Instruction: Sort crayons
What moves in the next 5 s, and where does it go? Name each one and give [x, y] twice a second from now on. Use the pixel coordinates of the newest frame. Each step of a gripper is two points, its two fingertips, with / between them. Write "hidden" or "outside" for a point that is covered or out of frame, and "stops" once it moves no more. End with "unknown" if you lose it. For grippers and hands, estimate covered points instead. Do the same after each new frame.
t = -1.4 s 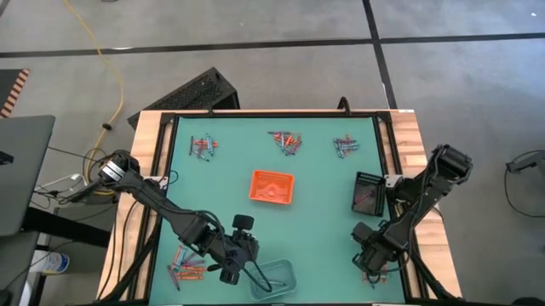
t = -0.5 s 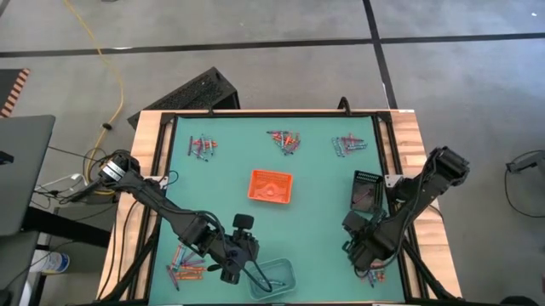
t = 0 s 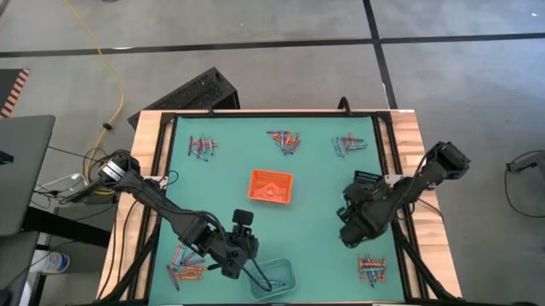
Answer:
robot's left gripper: [257, 240]/[255, 249] [252, 241]/[250, 249] [252, 242]/[250, 250] [247, 245]/[245, 253] [230, 242]/[228, 250] [205, 245]/[204, 254] [202, 249]/[201, 258] [201, 251]/[200, 259] [192, 260]/[192, 269] [197, 260]/[197, 268] [196, 281]/[195, 289]
robot's right gripper: [358, 190]/[359, 189] [364, 189]/[364, 189] [362, 190]/[367, 187] [361, 191]/[367, 188] [353, 188]/[358, 184] [332, 204]/[335, 198] [320, 222]/[321, 215] [318, 227]/[318, 220] stops

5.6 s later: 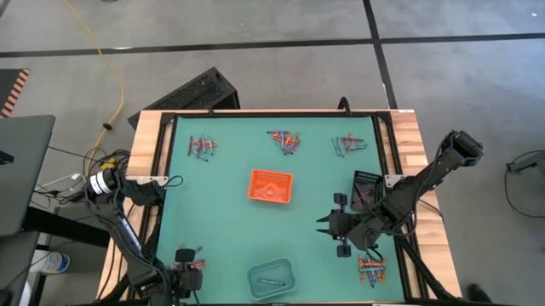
robot's left gripper: [198, 277]/[196, 286] [195, 273]/[194, 281] [196, 274]/[195, 282] [195, 278]/[195, 282] [199, 282]/[199, 282] [212, 278]/[212, 278] [224, 260]/[224, 260] [255, 208]/[255, 208] [277, 186]/[277, 186] [278, 184]/[277, 187] [264, 188]/[261, 199]

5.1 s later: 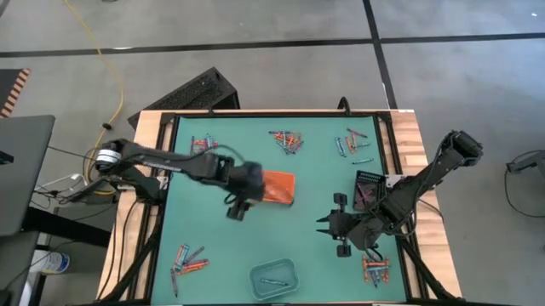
robot's left gripper: [256, 197]/[252, 208] [207, 252]/[204, 263] [183, 273]/[179, 280] [176, 281]/[173, 285] [176, 280]/[172, 284] [173, 283]/[169, 287] [171, 286]/[166, 290] [170, 286]/[166, 290] [178, 280]/[174, 284] [180, 283]/[180, 283] [188, 283]/[188, 283]

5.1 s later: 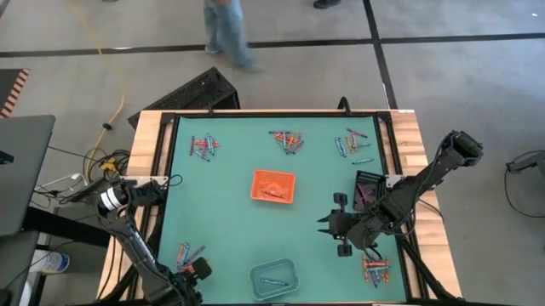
robot's left gripper: [191, 283]/[191, 283] [230, 266]/[230, 266] [272, 237]/[272, 237] [303, 235]/[303, 235] [316, 244]/[316, 244] [318, 244]/[318, 244] [319, 236]/[319, 236] [298, 210]/[293, 220] [257, 234]/[252, 244] [237, 258]/[232, 270] [230, 265]/[225, 278]
robot's right gripper: [318, 229]/[318, 221] [324, 228]/[323, 221] [330, 229]/[330, 222] [323, 233]/[324, 222] [318, 239]/[319, 225] [309, 234]/[309, 223] [311, 234]/[311, 233] [318, 209]/[318, 209] [351, 182]/[352, 182] [363, 185]/[364, 184] [363, 191]/[367, 188]

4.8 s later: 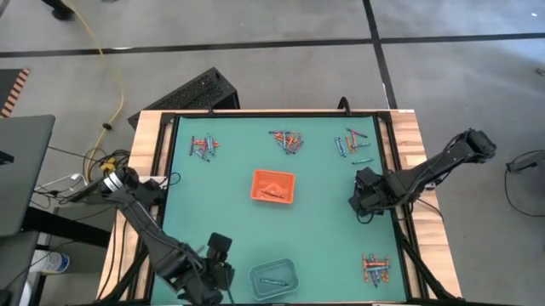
robot's left gripper: [229, 264]/[224, 276] [222, 253]/[218, 265] [214, 240]/[212, 252] [224, 213]/[223, 223] [216, 220]/[216, 228] [198, 260]/[197, 268] [198, 268]/[197, 277] [198, 271]/[198, 276] [196, 275]/[196, 279] [197, 267]/[197, 272] [198, 267]/[198, 271]
robot's right gripper: [363, 189]/[365, 187] [362, 192]/[368, 187] [358, 193]/[363, 188] [333, 194]/[336, 187] [326, 212]/[327, 204] [329, 219]/[329, 210] stops

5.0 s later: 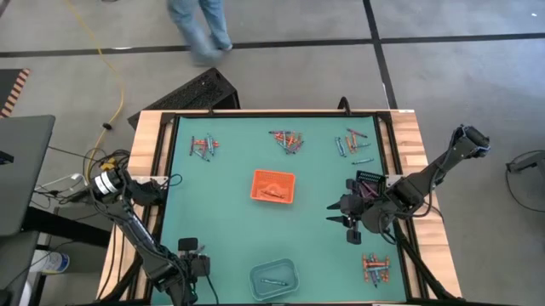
robot's left gripper: [198, 267]/[198, 271] [199, 270]/[199, 274] [201, 273]/[201, 273] [218, 274]/[218, 274] [248, 228]/[248, 228] [272, 194]/[272, 194] [278, 187]/[277, 189] [274, 190]/[273, 192] [272, 187]/[271, 192] [267, 219]/[264, 226] [255, 263]/[251, 271]
robot's right gripper: [327, 218]/[327, 209] [327, 218]/[327, 209] [327, 218]/[327, 209] [327, 218]/[327, 209] [327, 218]/[327, 210] [328, 218]/[328, 210] [331, 224]/[331, 215] [329, 205]/[332, 197] [328, 186]/[331, 179] [336, 160]/[341, 155] [336, 147]/[341, 144]

